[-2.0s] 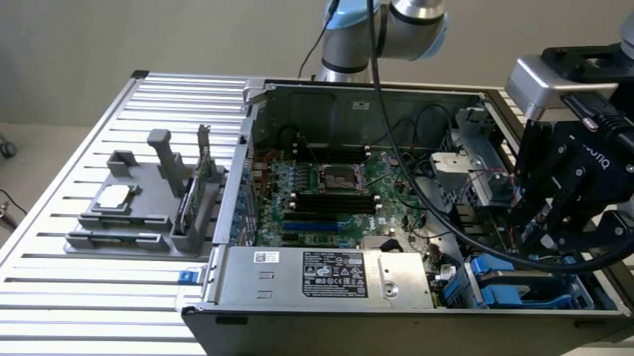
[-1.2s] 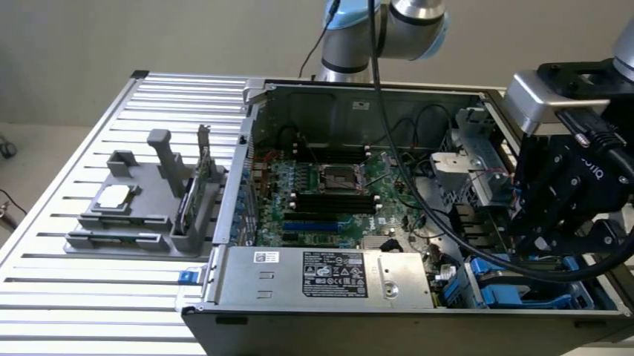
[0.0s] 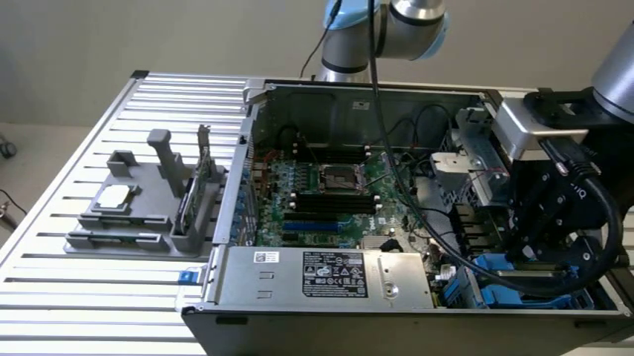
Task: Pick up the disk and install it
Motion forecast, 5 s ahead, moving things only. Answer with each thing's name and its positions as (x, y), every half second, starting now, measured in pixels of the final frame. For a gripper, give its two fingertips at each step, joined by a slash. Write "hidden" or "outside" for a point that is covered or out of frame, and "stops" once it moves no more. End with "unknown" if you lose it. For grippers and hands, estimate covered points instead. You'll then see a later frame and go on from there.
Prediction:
gripper: (509, 251)/(514, 261) (506, 256)/(510, 266) (502, 260)/(507, 270) (500, 264)/(504, 273) (501, 263)/(505, 273) (508, 256)/(513, 266) (518, 248)/(523, 258) (530, 238)/(536, 248) (536, 235)/(542, 245) stops

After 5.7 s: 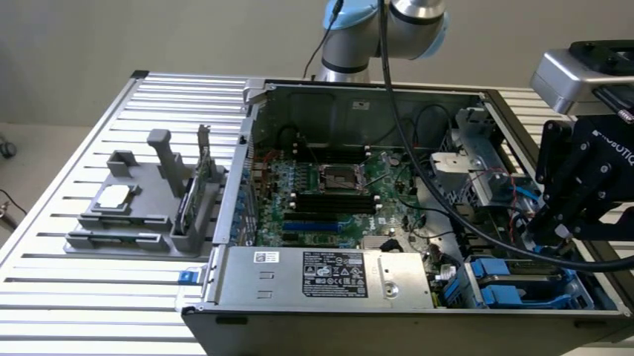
gripper: (537, 234)/(543, 245) (537, 235)/(542, 245) (536, 235)/(540, 245) (534, 236)/(538, 246) (533, 237)/(535, 246) (532, 237)/(533, 247) (531, 238)/(531, 247) (530, 238)/(529, 247) (529, 239)/(527, 246) stops

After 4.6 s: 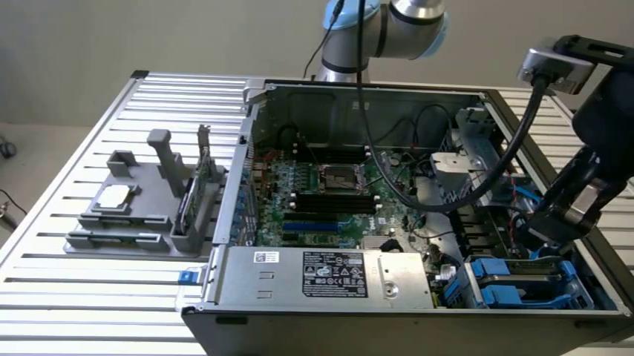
gripper: (528, 239)/(525, 246) (528, 240)/(523, 246) (527, 240)/(521, 246) (526, 241)/(519, 246) (525, 242)/(517, 246) (524, 242)/(515, 245) (523, 243)/(514, 245) stops

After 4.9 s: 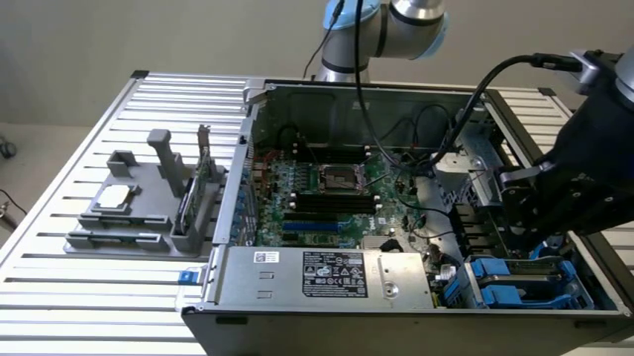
gripper: (520, 246)/(509, 244) (520, 246)/(508, 244) (519, 247)/(508, 244) (520, 246)/(508, 243) (523, 243)/(512, 238) (530, 236)/(518, 231) (538, 229)/(526, 223) (546, 221)/(533, 215) (556, 216)/(543, 210) (565, 216)/(552, 209) (574, 216)/(560, 210)

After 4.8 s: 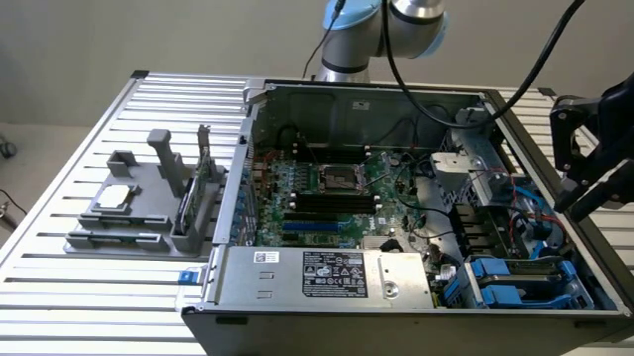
gripper: (571, 216)/(558, 209) (576, 217)/(563, 210) (575, 219)/(562, 212) (573, 223)/(561, 216) (575, 228)/(562, 220) (574, 233)/(562, 225) (574, 237)/(562, 230) (571, 242)/(559, 234) (567, 246)/(556, 238) stops

